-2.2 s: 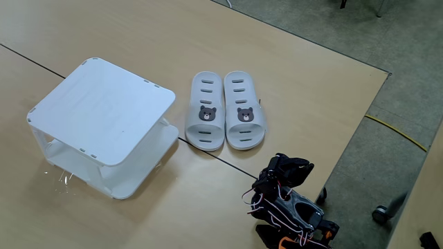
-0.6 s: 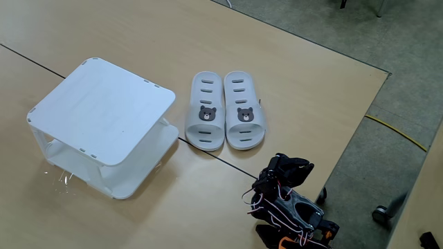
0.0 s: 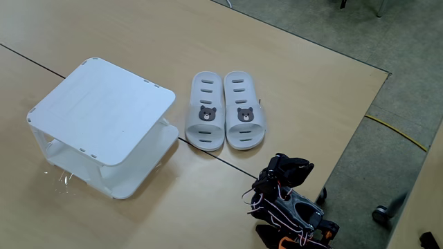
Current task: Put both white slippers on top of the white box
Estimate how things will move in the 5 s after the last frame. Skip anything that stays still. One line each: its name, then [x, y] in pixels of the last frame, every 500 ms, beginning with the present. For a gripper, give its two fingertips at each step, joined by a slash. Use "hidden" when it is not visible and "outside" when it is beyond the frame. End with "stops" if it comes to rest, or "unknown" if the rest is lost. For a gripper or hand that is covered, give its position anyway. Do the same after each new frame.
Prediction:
white slipper with bear: [206, 111] [206, 111] [206, 111] [206, 111] [206, 111] [206, 111] [204, 109] [202, 107] [203, 104] [204, 89] [208, 48]
black robot gripper: [314, 165]/[309, 162] [264, 142]/[259, 141] [221, 127]/[216, 128] [208, 142]/[206, 145] [206, 139]/[204, 145] [209, 125]/[205, 136] [210, 111]/[206, 126] [207, 101]/[204, 119] [204, 97]/[202, 115] [207, 82]/[205, 93] [211, 42]/[211, 53]

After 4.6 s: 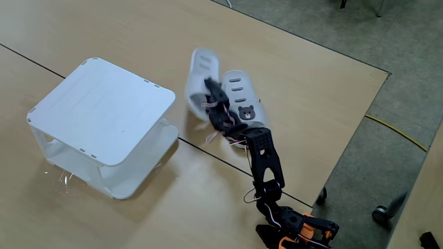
white slipper with bear: [204, 85] [209, 39] [150, 56] [103, 131] [93, 126] [82, 121] [79, 123] [78, 127] stops
black robot gripper: [207, 78]/[206, 89] [213, 33]/[212, 44] [165, 53]/[165, 62] [117, 123]/[126, 136] [103, 118]/[112, 131] [89, 112]/[97, 126] [90, 114]/[96, 130] [93, 118]/[99, 135] [112, 112]/[113, 129] [165, 83]/[161, 89] [198, 102]/[194, 104]

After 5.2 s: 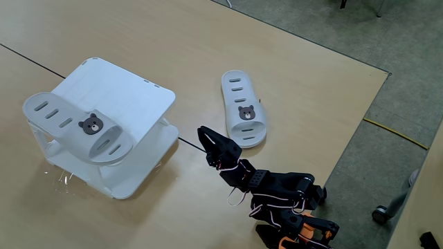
white slipper with bear: [244, 109] [244, 109] [244, 109] [244, 109] [245, 99] [249, 74] [245, 44] [180, 68] [129, 89] [107, 92] [111, 94]
black robot gripper: [202, 126]/[198, 129] [223, 125]/[218, 132] [243, 124]/[239, 135] [249, 114]/[246, 129] [248, 91]/[246, 107] [252, 66]/[250, 78] [248, 42]/[247, 54] [185, 60]/[189, 75] [133, 78]/[142, 94] [110, 81]/[119, 96] [115, 83]/[124, 102]

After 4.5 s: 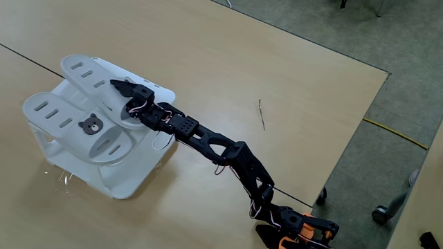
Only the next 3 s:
black robot gripper: [110, 81]/[119, 96] [115, 83]/[124, 102] [120, 84]/[129, 108] [137, 79]/[137, 96] [196, 66]/[190, 70] [271, 128]/[264, 127] [310, 160]/[305, 157]

